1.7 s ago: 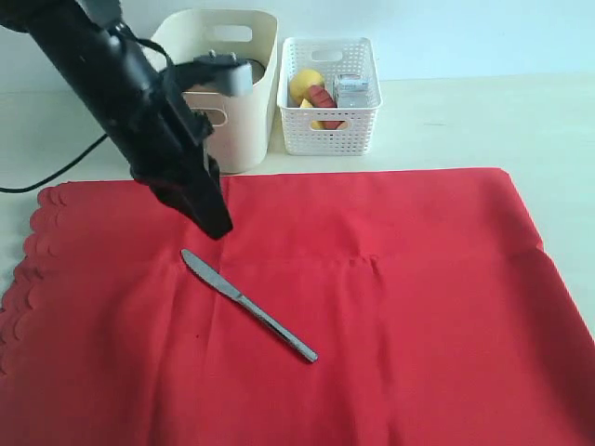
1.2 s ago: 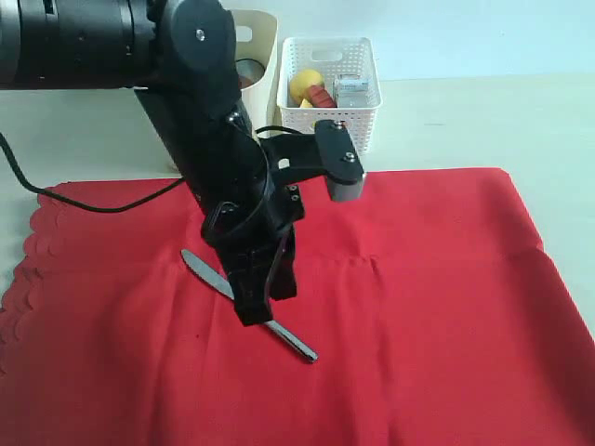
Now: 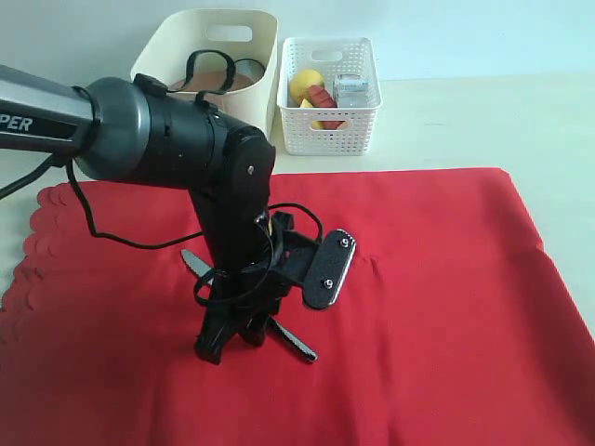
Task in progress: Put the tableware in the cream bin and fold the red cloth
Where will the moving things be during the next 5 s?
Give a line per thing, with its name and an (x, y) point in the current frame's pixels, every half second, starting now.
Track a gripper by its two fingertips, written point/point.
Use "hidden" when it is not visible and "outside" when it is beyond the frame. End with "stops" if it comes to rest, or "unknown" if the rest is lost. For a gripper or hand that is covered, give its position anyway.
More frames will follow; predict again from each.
silver table knife: (247, 304) (242, 292) (236, 269) (177, 156) (117, 43) (142, 25) (198, 47) (210, 78) (215, 75) stops
robot's left gripper: (298, 315)/(281, 350) (291, 328)/(286, 340) (293, 281)/(288, 294) (263, 143)/(264, 157) outside outside outside (236, 25)/(246, 27) outside (171, 55)/(214, 65) (107, 109)/(155, 120)

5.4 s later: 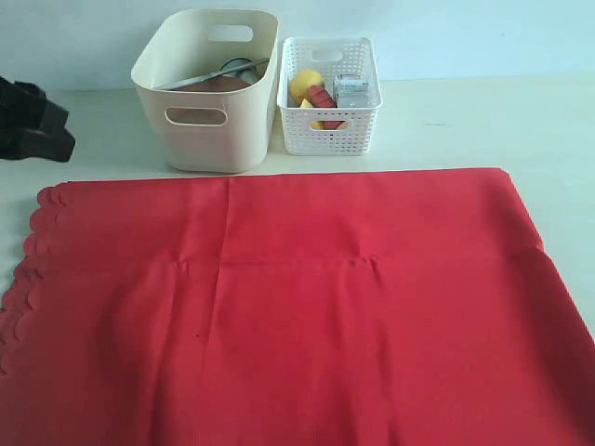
robot's left gripper: (42, 141)/(96, 150) (19, 258)/(73, 269) outside/(44, 276) outside/(30, 265) outside/(30, 235) outside/(38, 246) (2, 294)/(47, 278) (10, 280)/(54, 263) (10, 285)/(54, 269) (17, 301)/(61, 285) (34, 303)/(75, 286)
robot's right gripper: outside outside outside outside outside outside outside outside (513, 154)/(513, 154) (489, 177)/(490, 177) (484, 179)/(485, 179)

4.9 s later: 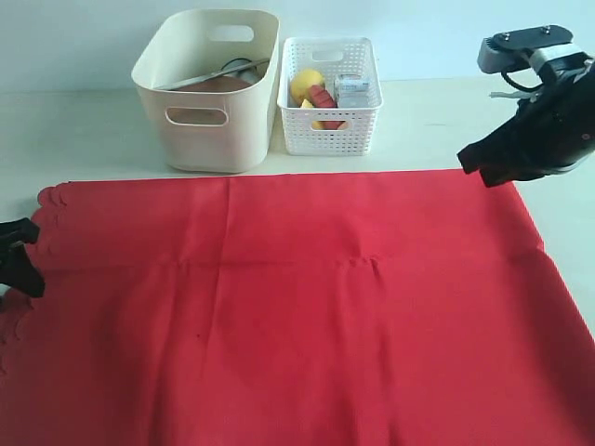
red scalloped cloth: (294, 314) (294, 314) (294, 313) (294, 313) (294, 312) (294, 310) (273, 307) (295, 297) (348, 300) (376, 311) (381, 314)
robot's left gripper: (24, 307)/(66, 290) (86, 303)/(108, 289) (99, 283)/(100, 282) (111, 247)/(112, 245) (115, 237)/(117, 235) (119, 231)/(120, 229) (106, 201)/(107, 200) (187, 165)/(189, 163) (320, 153)/(322, 151) (454, 184)/(456, 182) (454, 229)/(485, 202)
robot's right gripper: (484, 178)/(485, 178) (484, 181)/(484, 181) (463, 232)/(463, 232) (473, 263)/(474, 263) (473, 274)/(473, 273) (472, 284)/(472, 284) (414, 281)/(414, 281) (349, 279)/(350, 279) (493, 183)/(494, 183) (522, 207)/(523, 207) (511, 197)/(512, 196)

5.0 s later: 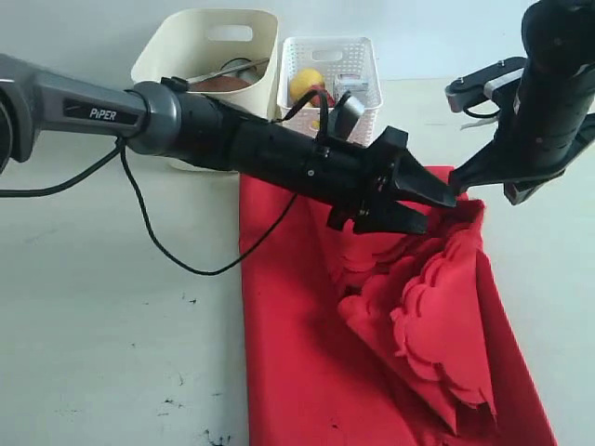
red scalloped cloth: (381, 314) (396, 316) (396, 316) (396, 316) (396, 314) (397, 309) (397, 305) stops
robot's left gripper: (454, 229)/(485, 202) (404, 229)/(452, 223) (308, 275)/(332, 280) (338, 275)/(338, 275) (404, 212)/(404, 212) (391, 177)/(391, 177) (347, 224)/(348, 224) (313, 276)/(314, 277) (284, 240)/(284, 240) (198, 209)/(199, 209) outside
robot's right gripper: (511, 197)/(512, 196) (516, 132)/(517, 132) (505, 142)/(505, 142) (494, 137)/(495, 137) (493, 136)/(493, 136) (460, 141)/(461, 141) (437, 214)/(437, 214) (478, 280)/(479, 280) (517, 308)/(517, 308) (430, 252)/(430, 252) (337, 275)/(337, 275)

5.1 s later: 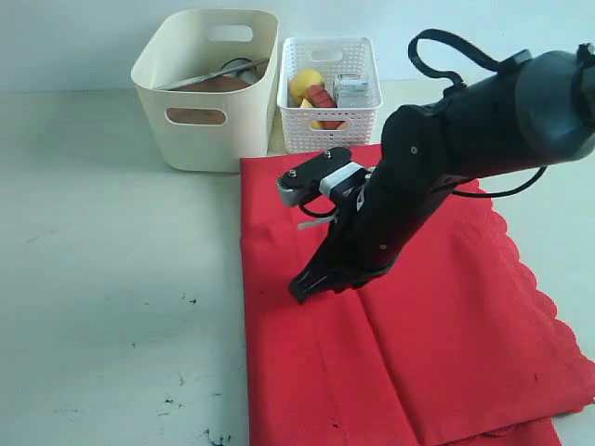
red scalloped cloth: (399, 305) (399, 305) (405, 303) (416, 295) (422, 291) (423, 291) (448, 289) (496, 277) (505, 256) (503, 232) (496, 203)
robot's right gripper: (333, 284)/(334, 284) (327, 279)/(327, 279) (337, 277)/(337, 277) (364, 265)/(364, 265) (372, 239)/(372, 238) (376, 220)/(377, 220) (426, 233)/(426, 233) (520, 234)/(521, 234) (533, 224)/(533, 224) (513, 193)/(513, 193) (492, 162)/(492, 162)

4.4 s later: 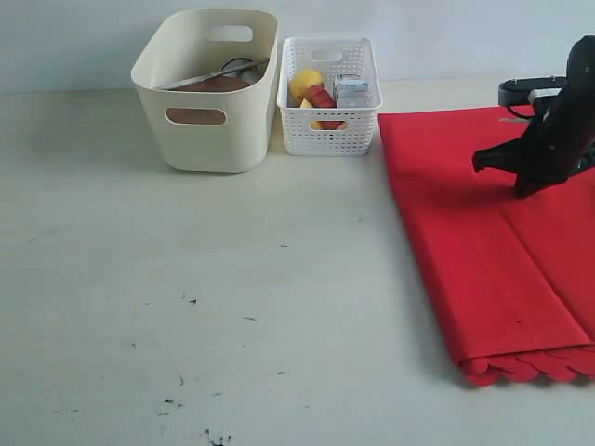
red scalloped cloth: (504, 238) (497, 209) (490, 180) (489, 181) (489, 181) (489, 168) (489, 160) stops
robot's right gripper: (517, 200)/(517, 200) (495, 167)/(495, 167) (485, 146)/(485, 146) (490, 120)/(490, 120) (477, 149)/(478, 149) (475, 162)/(475, 162) (474, 145)/(474, 145) (468, 140)/(468, 140) (491, 96)/(491, 96) (531, 69)/(531, 69) outside

